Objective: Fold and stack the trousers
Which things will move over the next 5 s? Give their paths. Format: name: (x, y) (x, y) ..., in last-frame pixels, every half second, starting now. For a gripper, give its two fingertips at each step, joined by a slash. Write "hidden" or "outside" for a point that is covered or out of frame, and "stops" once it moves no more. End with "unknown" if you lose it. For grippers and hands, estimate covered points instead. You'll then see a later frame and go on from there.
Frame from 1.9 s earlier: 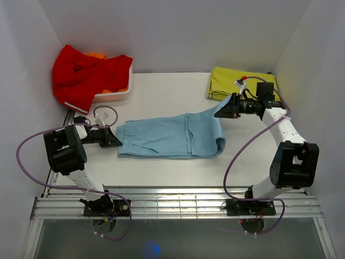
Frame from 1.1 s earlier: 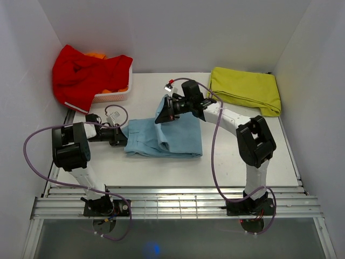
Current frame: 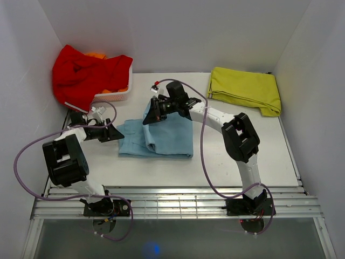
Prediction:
light blue trousers: (159, 135) (157, 136) (155, 136) (153, 136) (151, 135) stops
robot's left gripper: (119, 137)/(124, 136) (125, 143)/(125, 143) (125, 143)/(125, 143) (123, 143)/(124, 143) (98, 142)/(108, 137) (111, 122)/(118, 122) (118, 119)/(126, 117) (120, 116)/(126, 114) (122, 116)/(122, 116) (120, 122)/(120, 122) (108, 117)/(118, 115)
robot's right gripper: (143, 123)/(143, 123) (139, 127)/(139, 127) (133, 127)/(133, 127) (125, 123)/(125, 123) (121, 125)/(126, 127) (159, 89)/(163, 87) (177, 116)/(182, 108) (175, 116)/(176, 107) (175, 114)/(175, 114) (176, 113)/(176, 113) (185, 109)/(189, 102)

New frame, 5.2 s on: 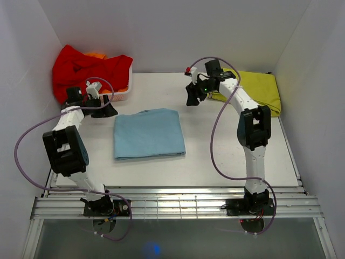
robot's left gripper: (108, 113)/(118, 113) (124, 138)/(129, 136) (125, 123)/(134, 129) (158, 137)/(160, 150) (156, 144)/(157, 157) (152, 146)/(152, 161) (158, 146)/(158, 148) (160, 145)/(161, 147) (163, 144)/(163, 146) (163, 141)/(164, 143) (165, 140)/(166, 142)
robot's right gripper: (186, 105)/(191, 100) (174, 136)/(177, 136) (186, 132)/(191, 132) (196, 131)/(205, 135) (199, 138)/(206, 143) (205, 135)/(211, 141) (204, 140)/(210, 148) (196, 137)/(203, 144) (182, 133)/(189, 140) (178, 129)/(183, 138) (173, 127)/(176, 136)

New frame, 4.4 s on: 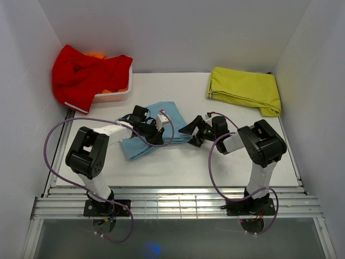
light blue trousers: (153, 129) (153, 131) (153, 132) (165, 111) (183, 86) (203, 71) (211, 66) (222, 69) (230, 75) (235, 79) (239, 84)
robot's left gripper: (163, 141)/(164, 143) (165, 140)/(166, 142) (165, 142)/(167, 145) (150, 129)/(158, 140) (146, 131)/(155, 141) (145, 133)/(154, 144) (144, 136)/(153, 146) (144, 136)/(153, 147) (145, 137)/(154, 147) (144, 137)/(153, 148) (140, 129)/(150, 136)
robot's right gripper: (179, 130)/(185, 139) (173, 128)/(177, 137) (173, 132)/(174, 133) (179, 98)/(181, 99) (192, 76)/(194, 76) (207, 63)/(209, 62) (211, 58)/(213, 56) (235, 61)/(237, 60) (258, 86)/(260, 85) (260, 97)/(266, 97) (260, 88)/(275, 89)

